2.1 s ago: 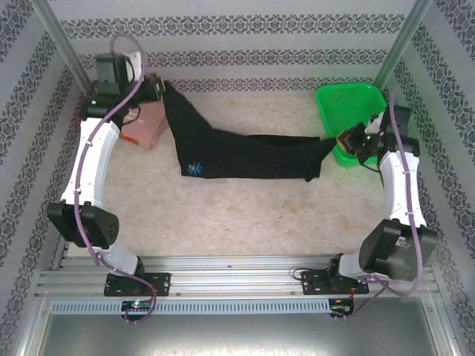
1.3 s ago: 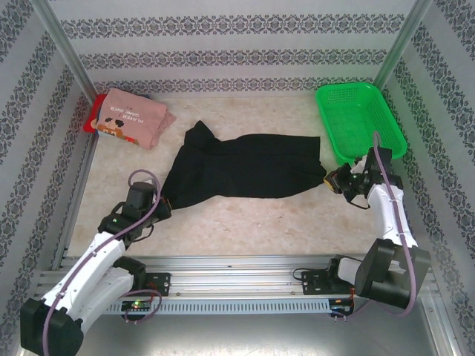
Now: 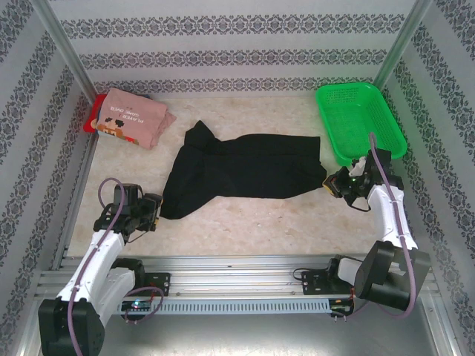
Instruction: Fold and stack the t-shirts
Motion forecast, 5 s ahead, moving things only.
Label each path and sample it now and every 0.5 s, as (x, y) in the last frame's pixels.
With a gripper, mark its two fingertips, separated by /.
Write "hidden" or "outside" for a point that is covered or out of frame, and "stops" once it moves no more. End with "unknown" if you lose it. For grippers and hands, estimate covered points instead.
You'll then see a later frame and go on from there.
black t-shirt: (237, 168) (237, 168) (237, 168) (237, 168) (238, 167) (239, 161) (238, 147) (232, 131) (226, 115) (226, 85) (226, 55)
robot's left gripper: (157, 217)/(161, 202) (161, 217)/(164, 201) (162, 220)/(165, 206) (161, 214)/(164, 199) (163, 211)/(164, 206) (159, 193)/(159, 193) (126, 113)/(126, 113) (84, 15)/(84, 15) outside outside outside
robot's right gripper: (324, 184)/(324, 185) (324, 186)/(324, 186) (324, 186)/(324, 186) (324, 186)/(324, 186) (324, 186)/(324, 186) (328, 178)/(328, 178) (348, 110)/(349, 110) (393, 32)/(393, 32) (396, 30)/(396, 31) (360, 21)/(360, 21) outside

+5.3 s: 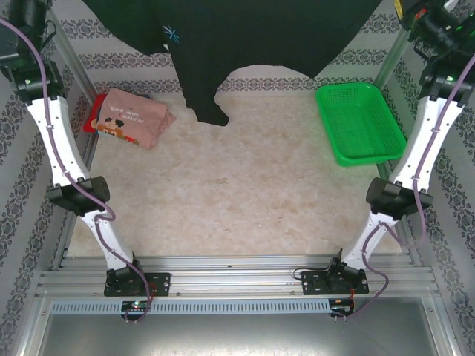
black t-shirt: (226, 37) (239, 122) (239, 157) (237, 168) (237, 163) (237, 159) stops
robot's left gripper: outside (127, 135)/(127, 135) (141, 193)/(141, 193) (139, 212)/(139, 211) (134, 192)/(134, 191) (127, 172)/(127, 171) (134, 158)/(135, 158) (143, 149)/(143, 149) (147, 142)/(147, 142) (153, 140)/(153, 140) (160, 135)/(160, 135)
robot's right gripper: outside (341, 156)/(341, 157) (327, 199)/(327, 200) (325, 211)/(325, 211) (328, 199)/(328, 200) (329, 189)/(329, 190) (323, 183)/(323, 183) (321, 179)/(321, 180) (321, 174)/(322, 175) stops

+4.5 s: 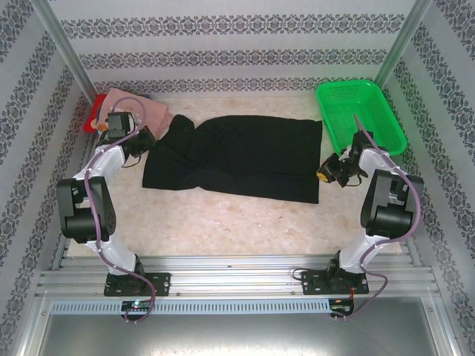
robot's left gripper: (153, 140)/(153, 140) (160, 135)/(160, 134) (164, 125)/(164, 125) (168, 127)/(168, 126) (138, 131)/(153, 121) (143, 162)/(155, 153) (148, 165)/(158, 158) (149, 164)/(157, 159) (150, 169)/(156, 166) (148, 173)/(148, 173) (144, 181)/(144, 180)
robot's right gripper: (319, 175)/(319, 175) (320, 174)/(320, 174) (320, 175)/(320, 175) (320, 175)/(321, 175) (318, 161)/(327, 170) (310, 190)/(320, 199) (308, 199)/(318, 208) (307, 199)/(317, 208) (308, 197)/(318, 207) stops

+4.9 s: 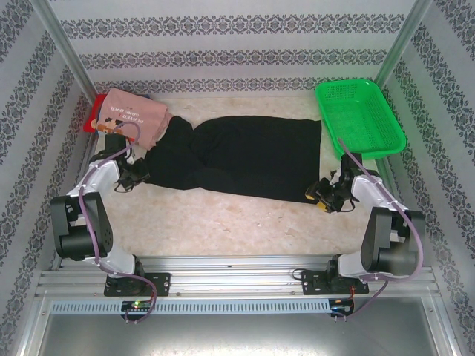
black t-shirt: (237, 157) (235, 159) (234, 163) (234, 174) (235, 183) (235, 188) stops
robot's left gripper: (145, 177)/(145, 177) (142, 186)/(142, 186) (137, 188)/(137, 188) (137, 202)/(138, 202) (137, 223)/(137, 223) (121, 212)/(130, 199) (154, 160)/(173, 155) (167, 172)/(182, 174) (171, 178)/(183, 181) (175, 184)/(179, 185) (182, 176)/(185, 177)
robot's right gripper: (308, 196)/(317, 205) (309, 196)/(318, 204) (316, 199)/(316, 199) (325, 213)/(325, 213) (329, 222)/(329, 222) (324, 216)/(336, 227) (305, 196)/(320, 208) (299, 197)/(315, 209) stops

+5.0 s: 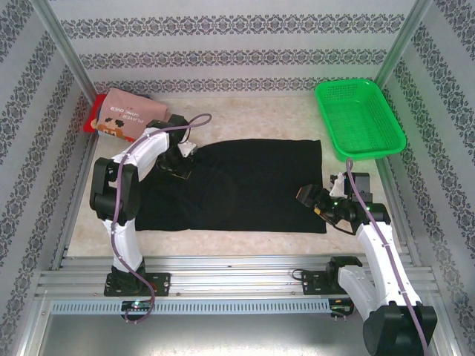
robot's left gripper: (182, 176)/(185, 177) (175, 172)/(185, 175) (170, 177)/(181, 180) (168, 181)/(179, 184) (170, 186)/(175, 188) (178, 172)/(178, 172) (179, 175)/(184, 176) (158, 165)/(182, 165) (148, 205)/(156, 198) (133, 220)/(139, 212) (130, 230)/(136, 221)
robot's right gripper: (299, 196)/(314, 209) (298, 197)/(314, 210) (294, 193)/(311, 204) (291, 192)/(307, 201) (290, 192)/(306, 200) (289, 191)/(306, 200) (289, 190)/(306, 199) (278, 196)/(296, 205) (274, 204)/(290, 213) (278, 201)/(293, 208) (285, 223)/(302, 230)

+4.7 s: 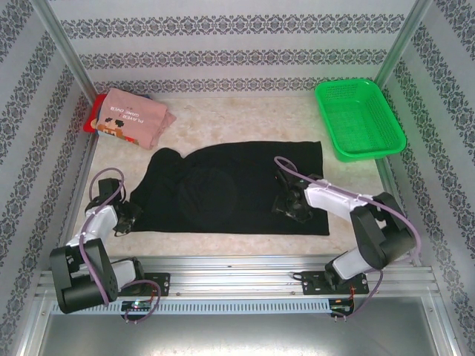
black t-shirt: (233, 190) (233, 194) (233, 198) (232, 202) (232, 202) (232, 202) (233, 203) (234, 205) stops
robot's left gripper: (131, 224)/(137, 215) (129, 233)/(138, 220) (115, 168)/(131, 147) (154, 134)/(175, 127) (162, 151)/(180, 149) (174, 161)/(181, 161) (170, 156)/(171, 156) (171, 175)/(173, 175) (166, 195)/(172, 194) (156, 178)/(178, 172) (178, 170)/(192, 168)
robot's right gripper: (280, 211)/(296, 217) (288, 225)/(306, 233) (295, 186)/(317, 198) (280, 173)/(302, 181) (272, 176)/(294, 183) (273, 177)/(295, 184) (274, 178)/(296, 185) (274, 179)/(296, 186) (274, 181)/(296, 189) stops

